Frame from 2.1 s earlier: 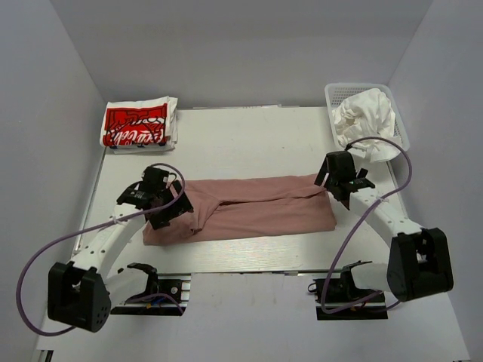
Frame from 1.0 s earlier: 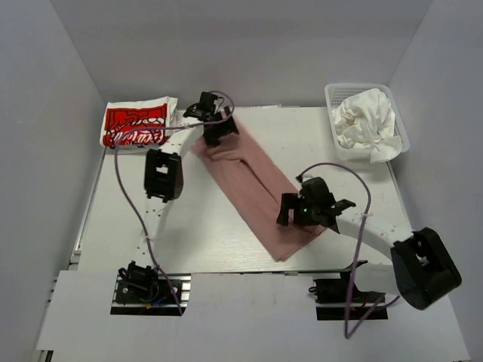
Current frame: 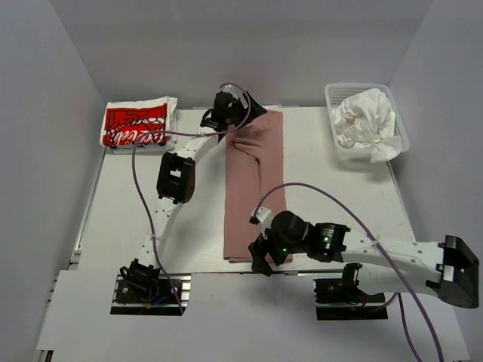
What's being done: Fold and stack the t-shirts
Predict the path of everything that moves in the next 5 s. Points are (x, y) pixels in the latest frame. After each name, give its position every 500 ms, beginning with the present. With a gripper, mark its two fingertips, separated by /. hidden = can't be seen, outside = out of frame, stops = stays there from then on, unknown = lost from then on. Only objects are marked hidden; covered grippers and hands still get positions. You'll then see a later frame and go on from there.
pink printed t-shirt: (257, 187) (257, 187) (257, 187) (257, 187) (257, 187) (256, 186) (255, 184) (255, 184) (256, 181) (256, 170) (256, 162)
robot's left gripper: (252, 119)/(266, 111) (240, 101)/(258, 96) (217, 211)/(237, 205) (216, 258)/(237, 255) (230, 267)/(232, 267) (236, 250)/(236, 250) (236, 224)/(241, 223) (218, 254)/(232, 253) (233, 255)/(233, 255) (244, 208)/(244, 208) (238, 176)/(238, 176)
robot's right gripper: (252, 267)/(265, 249) (259, 243)/(280, 233) (281, 253)/(303, 250) (276, 253)/(298, 251) (279, 257)/(290, 256) (281, 246)/(281, 246) (276, 220)/(276, 220) (278, 238)/(278, 238) (278, 236)/(278, 236) (282, 206)/(282, 206) (283, 174)/(283, 174)

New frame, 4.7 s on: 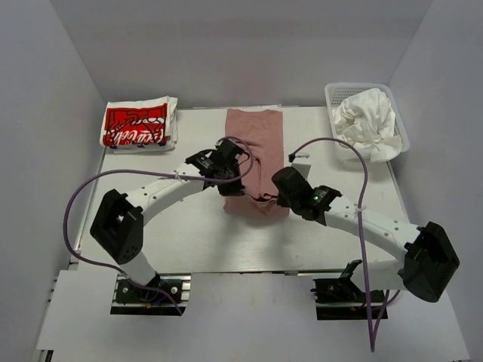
pink printed t-shirt: (256, 164) (256, 160) (255, 156) (255, 155) (255, 155) (255, 155) (253, 164) (250, 171) (247, 167) (246, 163) (247, 159)
robot's left gripper: (241, 193)/(241, 193) (237, 169)/(237, 169) (232, 160)/(237, 158) (214, 162)/(235, 156) (214, 197)/(234, 192) (232, 194)/(232, 194) (229, 207)/(229, 207) (231, 187)/(231, 187) (221, 158)/(221, 158) (218, 146)/(218, 146) (216, 143)/(231, 137)
robot's right gripper: (283, 194)/(283, 194) (283, 168)/(283, 168) (277, 154)/(278, 154) (269, 151)/(290, 154) (277, 194)/(299, 196) (282, 196)/(288, 196) (283, 202)/(283, 202) (284, 189)/(284, 189) (282, 161)/(282, 161) (279, 144)/(279, 144) (276, 135)/(280, 136)

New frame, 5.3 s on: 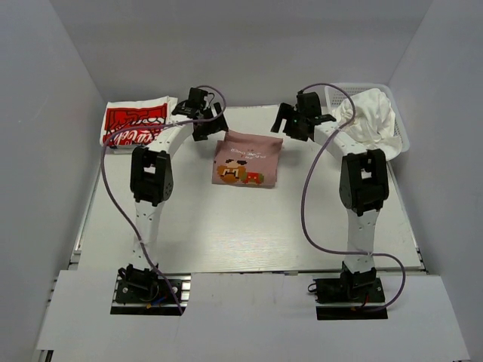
pink printed t-shirt: (247, 160) (247, 160) (247, 160) (246, 160) (245, 158) (244, 158) (242, 159) (241, 159) (244, 159) (241, 156) (210, 141)
robot's left gripper: (209, 138)/(228, 130) (221, 127)/(239, 124) (230, 132)/(234, 132) (233, 134)/(233, 134) (222, 126)/(222, 126) (218, 129)/(218, 129) (213, 137)/(215, 137) (197, 144)/(217, 138) (216, 158)/(227, 155) (223, 153)/(223, 153) (202, 122)/(202, 122)
robot's right gripper: (272, 130)/(290, 136) (272, 137)/(290, 142) (273, 141)/(289, 145) (274, 138)/(274, 138) (274, 132)/(274, 132) (271, 132)/(271, 132) (263, 135)/(272, 137) (264, 134)/(280, 136) (264, 159)/(280, 160) (267, 167)/(282, 168) (270, 166)/(287, 165)

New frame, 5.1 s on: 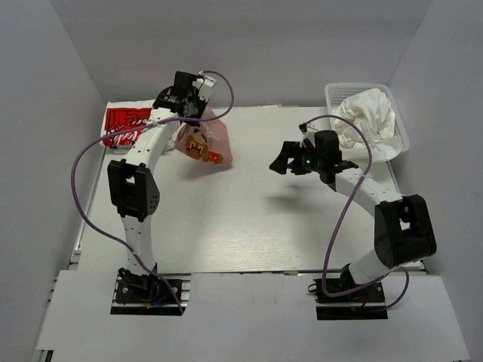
pink printed t-shirt: (205, 139) (185, 130) (173, 120) (158, 102) (150, 111) (145, 115) (141, 120) (138, 121) (143, 119) stops
red and white Coca-Cola t-shirt: (139, 124) (139, 124) (139, 124) (139, 124) (139, 124) (139, 124) (139, 124) (139, 124) (147, 124) stops
robot's left gripper: (196, 120)/(196, 120) (171, 107)/(171, 107) (160, 95)/(160, 95) (143, 81)/(143, 81) (129, 95)/(129, 95) (118, 102)/(119, 102) (104, 99)/(128, 101) (128, 102)/(150, 100) (155, 117)/(174, 119) (150, 99)/(173, 101) (132, 113)/(158, 106)
robot's right gripper: (270, 166)/(287, 165) (270, 166)/(287, 165) (270, 166)/(287, 165) (270, 166)/(287, 165) (269, 164)/(286, 164) (265, 162)/(282, 162) (262, 162)/(280, 162) (266, 165)/(284, 164) (268, 170)/(286, 169) (268, 163)/(286, 161) (277, 181)/(294, 179)

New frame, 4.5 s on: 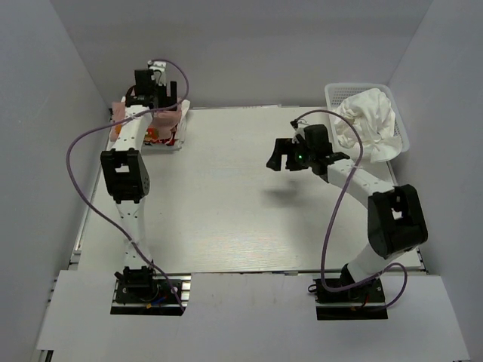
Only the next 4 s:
robot's left gripper: (152, 102)/(174, 104) (130, 104)/(157, 98) (147, 155)/(168, 144) (158, 122)/(178, 115) (166, 135)/(184, 129) (169, 132)/(187, 128) (176, 136)/(193, 133) (149, 119)/(172, 114) (116, 159)/(139, 142)
robot's right gripper: (267, 164)/(286, 163) (276, 179)/(294, 177) (281, 183)/(299, 182) (282, 180)/(301, 180) (283, 175)/(303, 176) (279, 176)/(299, 177) (286, 170)/(307, 171) stops

